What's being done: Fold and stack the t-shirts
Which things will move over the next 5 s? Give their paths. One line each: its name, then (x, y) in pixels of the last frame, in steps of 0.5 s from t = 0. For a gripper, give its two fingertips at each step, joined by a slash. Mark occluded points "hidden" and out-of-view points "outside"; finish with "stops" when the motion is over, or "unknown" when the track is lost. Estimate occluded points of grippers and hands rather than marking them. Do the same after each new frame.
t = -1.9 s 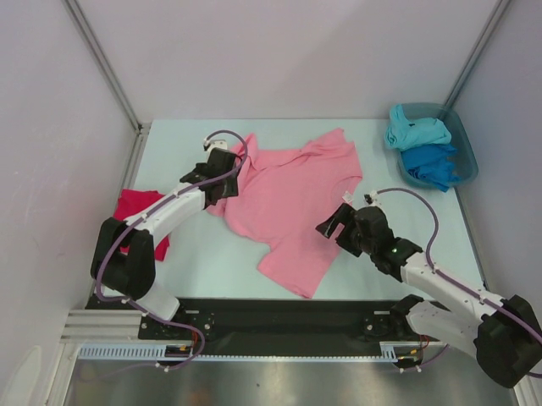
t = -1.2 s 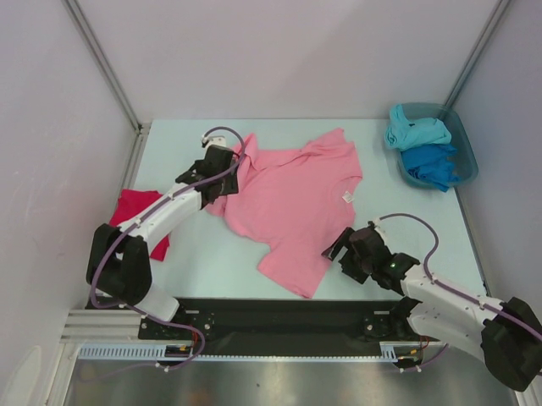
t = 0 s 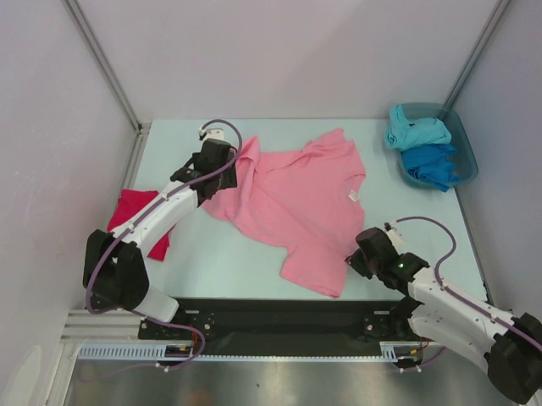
pink t-shirt: (299, 205) (314, 211) (317, 211) (318, 211) (318, 211) (318, 211) (318, 211) (317, 211) (316, 212) (312, 216) (309, 220)
robot's left gripper: (210, 180)/(229, 178) (213, 181)/(231, 180) (217, 199)/(235, 197) (205, 207)/(222, 203) (203, 222)/(218, 215) (202, 231)/(217, 224) (206, 226)/(220, 219) (221, 227)/(227, 224) (216, 237)/(216, 237) (209, 258)/(209, 258) (204, 265)/(204, 265)
robot's right gripper: (348, 260)/(348, 260) (382, 267)/(382, 267) (388, 263)/(388, 263) (391, 258)/(391, 258) (388, 255)/(388, 255) (388, 255)/(388, 255) (388, 254)/(388, 254) stops

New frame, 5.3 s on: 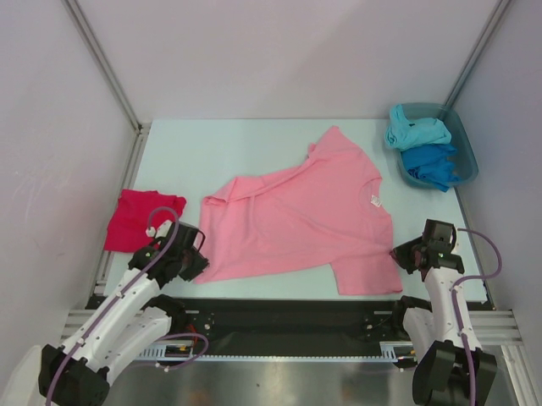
robot's left gripper: (201, 270)/(207, 265) (206, 256)/(216, 248) (236, 205)/(246, 201) (230, 196)/(240, 193) (223, 188)/(234, 185) (214, 191)/(224, 189) (210, 201)/(220, 198) (208, 203)/(218, 200) stops

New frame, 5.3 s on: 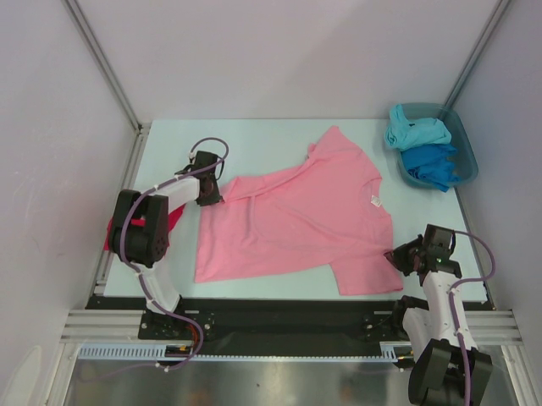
robot's left gripper: (211, 203)/(212, 202) (218, 185)/(218, 185) (218, 180)/(218, 180) (219, 182)/(219, 182) (225, 182)/(225, 182) (228, 152)/(228, 152) (221, 167)/(224, 164) (215, 174)/(219, 171) (209, 197)/(214, 194) (202, 197)/(207, 194) (202, 202)/(207, 199)

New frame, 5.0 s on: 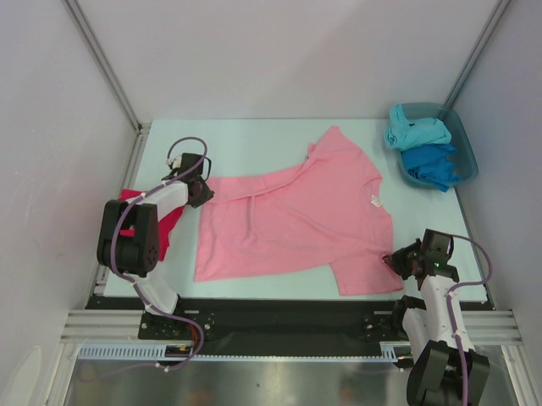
pink t-shirt: (305, 220) (305, 220) (305, 220) (305, 220) (305, 220) (304, 219) (302, 218) (297, 213) stops
robot's left gripper: (203, 201)/(207, 199) (204, 201)/(208, 198) (205, 201)/(209, 198) (208, 203)/(209, 203) (209, 197)/(209, 197) (213, 168)/(213, 168) (213, 159)/(213, 159) (203, 144)/(203, 144) (201, 141)/(201, 141) (191, 152)/(196, 148) (197, 163)/(202, 158)

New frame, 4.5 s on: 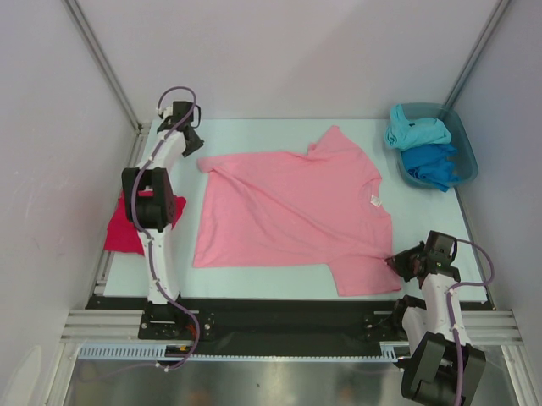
robot's left gripper: (191, 153)/(196, 149) (198, 163)/(204, 159) (228, 213)/(235, 210) (221, 243)/(228, 240) (210, 268)/(216, 264) (200, 266)/(208, 261) (202, 270)/(212, 262) (200, 273)/(208, 266) (195, 274)/(204, 267) (198, 271)/(206, 264) (199, 271)/(208, 264)
robot's right gripper: (388, 261)/(388, 261) (390, 255)/(390, 255) (391, 250)/(391, 250) (390, 250)/(390, 250) (389, 247)/(389, 247) (389, 242)/(389, 242) (388, 242)/(388, 242) (388, 242)/(388, 242) (388, 241)/(388, 241) (388, 229)/(395, 247) (392, 241)/(399, 259)

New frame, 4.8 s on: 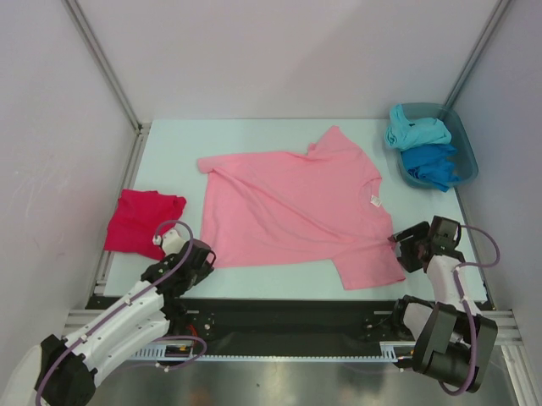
robot's left gripper: (199, 272)/(207, 265) (199, 270)/(208, 263) (203, 268)/(212, 261) (208, 263)/(215, 258) (211, 267)/(211, 267) (209, 264)/(209, 264) (209, 261)/(209, 261) (209, 261)/(209, 261) (211, 260)/(211, 260) (217, 255)/(217, 255) (218, 253)/(218, 253)
robot's right gripper: (391, 238)/(398, 257) (391, 242)/(399, 260) (391, 242)/(398, 260) (393, 251)/(393, 251) (393, 252)/(393, 252) (388, 251)/(388, 251) (382, 266)/(382, 266) (389, 254)/(398, 272) (391, 260)/(401, 279) (401, 250)/(412, 269) (395, 259)/(406, 277)

